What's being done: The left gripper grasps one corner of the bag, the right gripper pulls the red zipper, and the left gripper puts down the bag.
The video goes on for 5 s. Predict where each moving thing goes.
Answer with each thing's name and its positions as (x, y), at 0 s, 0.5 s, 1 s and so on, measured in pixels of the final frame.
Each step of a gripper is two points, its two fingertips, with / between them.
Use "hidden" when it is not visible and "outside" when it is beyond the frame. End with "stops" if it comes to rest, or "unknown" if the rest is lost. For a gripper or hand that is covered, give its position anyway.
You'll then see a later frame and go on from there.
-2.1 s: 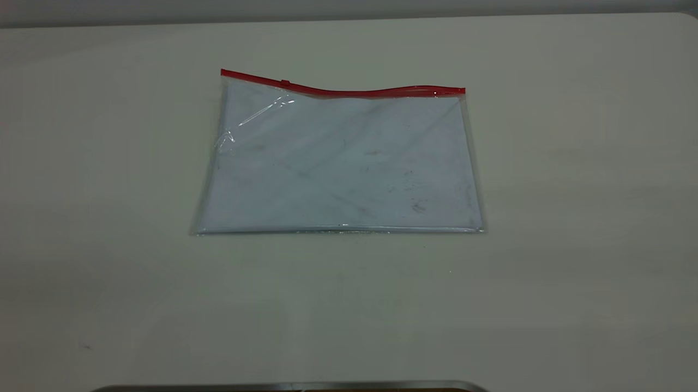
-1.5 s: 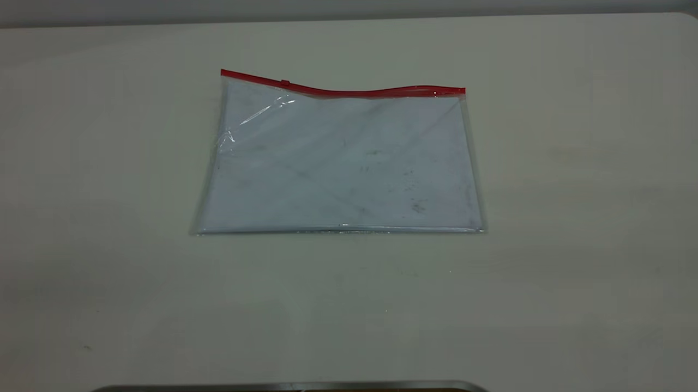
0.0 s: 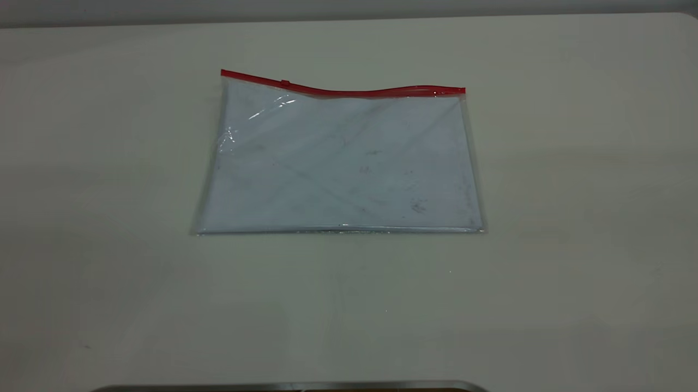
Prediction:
clear plastic bag with red zipper: (341, 160) (341, 160) (341, 160) (341, 160) (341, 160) (338, 157) (327, 147) (323, 161) (321, 173) stops
robot's left gripper: outside outside outside/(42, 43) (142, 67)/(171, 57) (210, 99)/(232, 90) (252, 114)/(270, 110) (256, 95)/(259, 95) (245, 76)/(246, 78) (268, 86)/(268, 89) stops
robot's right gripper: outside outside outside (409, 6)/(441, 10) outside/(445, 3) (411, 1)/(445, 6) outside outside (301, 38)/(318, 28) (305, 45)/(321, 34) (307, 62)/(325, 52)

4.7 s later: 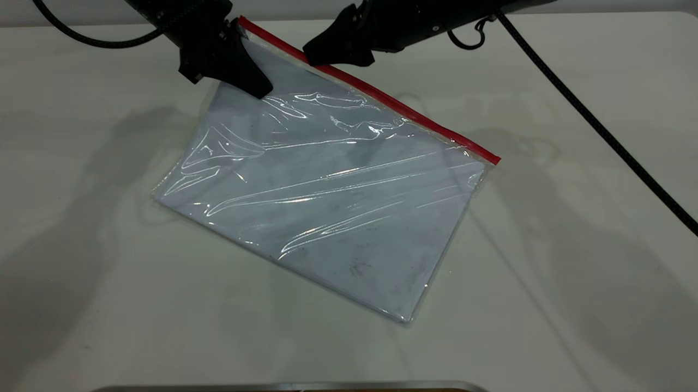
clear plastic bag with red zipper: (325, 176) (325, 176) (325, 176) (326, 176) (321, 170) (311, 161) (302, 151) (274, 136) (279, 121) (292, 114) (309, 132)
robot's left gripper: (269, 86)/(269, 90) (269, 86)/(269, 90) (270, 86)/(269, 89) (270, 86)/(269, 89) (274, 83)/(273, 86) (273, 83)/(272, 86) (275, 47)/(275, 50) (266, 29)/(266, 31) (251, 0)/(251, 2) outside outside
robot's right gripper: (307, 54)/(323, 43) (307, 58)/(323, 49) (312, 58)/(319, 53) (301, 61)/(312, 53) (302, 63)/(307, 60) (307, 64)/(307, 63) (327, 53)/(328, 52) (332, 70)/(333, 69) (376, 100)/(377, 100) (431, 126)/(432, 126) (444, 136)/(446, 135)

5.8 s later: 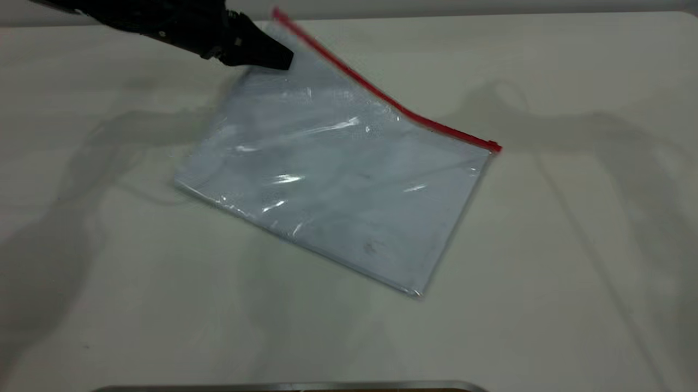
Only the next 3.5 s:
clear plastic bag with red zipper: (336, 162) (337, 169) (338, 175) (339, 182) stops
robot's left gripper: (284, 59)/(289, 61) outside outside outside outside outside outside outside

